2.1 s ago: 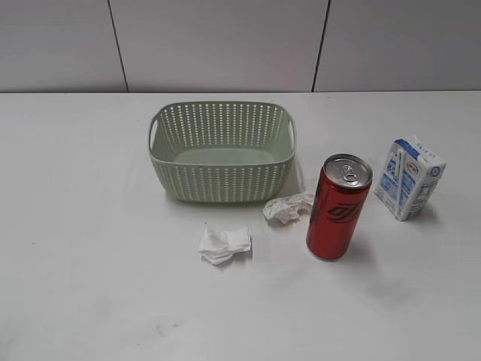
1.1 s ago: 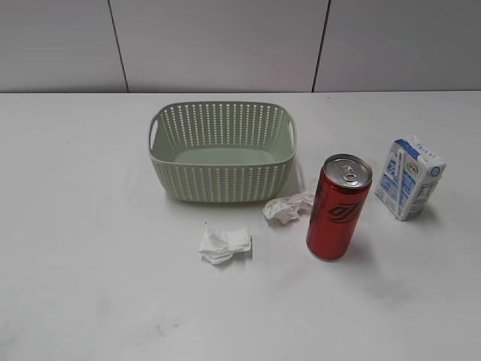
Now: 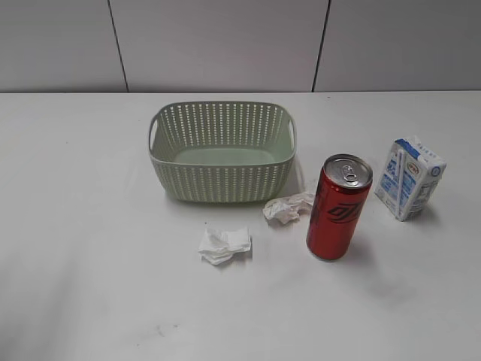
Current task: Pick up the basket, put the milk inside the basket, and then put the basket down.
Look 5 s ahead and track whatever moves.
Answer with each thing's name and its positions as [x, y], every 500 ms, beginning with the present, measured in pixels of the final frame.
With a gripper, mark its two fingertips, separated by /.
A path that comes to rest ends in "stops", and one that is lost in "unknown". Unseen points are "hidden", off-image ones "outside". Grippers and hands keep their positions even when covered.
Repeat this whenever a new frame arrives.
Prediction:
green plastic basket: [222, 152] [222, 152] [222, 152] [222, 152] [222, 152] [222, 152] [215, 136] [195, 144] [166, 200] [144, 238] [137, 246]
robot's left gripper: outside outside/[8, 58] [76, 89]/[116, 88] [134, 123]/[170, 124] [140, 151]/[174, 152] [159, 152]/[166, 151] [158, 134]/[158, 134] [136, 113]/[136, 113] [81, 174]/[81, 174] [63, 246]/[64, 246] [57, 247]/[58, 247]

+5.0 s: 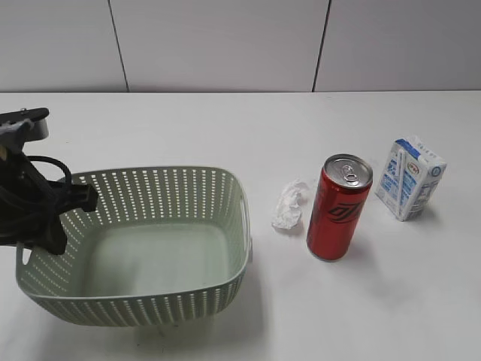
blue and white milk carton: [410, 179] [410, 179] [410, 179] [412, 181] [435, 132] [395, 77] [265, 122] [184, 197] [181, 240] [179, 246] [178, 249]
robot's left gripper: [57, 247]/[58, 247] [57, 245]/[57, 245] [58, 243]/[58, 243] [59, 241]/[59, 241] [59, 241]/[60, 241] [60, 241]/[60, 241] [60, 241]/[61, 241] [62, 242]/[63, 242] [65, 239]/[66, 239] [63, 243]/[64, 243] [66, 248]/[66, 248]
robot's right gripper: outside [442, 146]/outside [404, 171]/[439, 158] [406, 185]/[426, 177] [416, 151]/[435, 147] [422, 55]/[447, 45] [222, 121]/[246, 102] [173, 211]/[194, 193] [166, 233]/[191, 209] [167, 205]/[200, 172] [276, 102]/[313, 82]

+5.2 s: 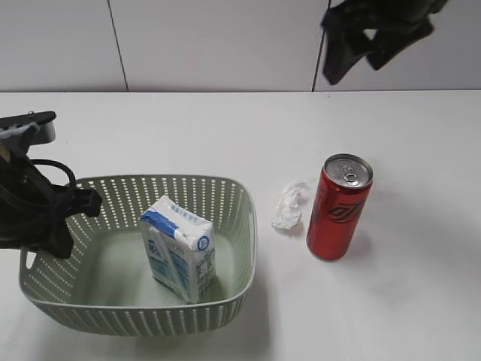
green plastic basket: [140, 255] [138, 259] [137, 261] [137, 261] [137, 259] [143, 222] [161, 144] [205, 126] [215, 138] [218, 142] [218, 142]
blue and white milk carton: [178, 250] [175, 254] [175, 256] [175, 256] [176, 255] [180, 218] [191, 137] [227, 118] [235, 129] [238, 133] [238, 133]
robot's left gripper: [65, 250]/[65, 250] [61, 253]/[62, 253] [61, 254]/[61, 254] [61, 254]/[61, 254] [61, 254]/[62, 254] [63, 244]/[64, 244] [87, 144]/[87, 144] [142, 127]/[142, 127] [158, 145]/[160, 144] [135, 118]/[178, 111] [27, 56]/[77, 49]
robot's right gripper: [336, 82]/[376, 68] outside outside outside outside outside stops

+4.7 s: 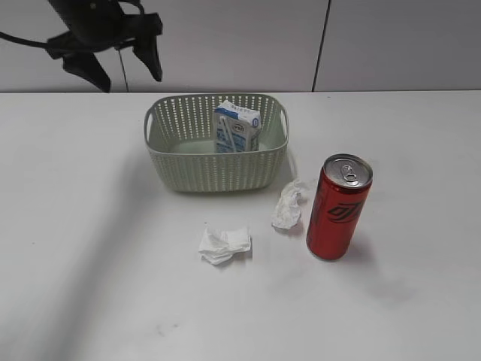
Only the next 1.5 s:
robot's left gripper: [113, 90]/[158, 82] outside/[20, 59] outside outside

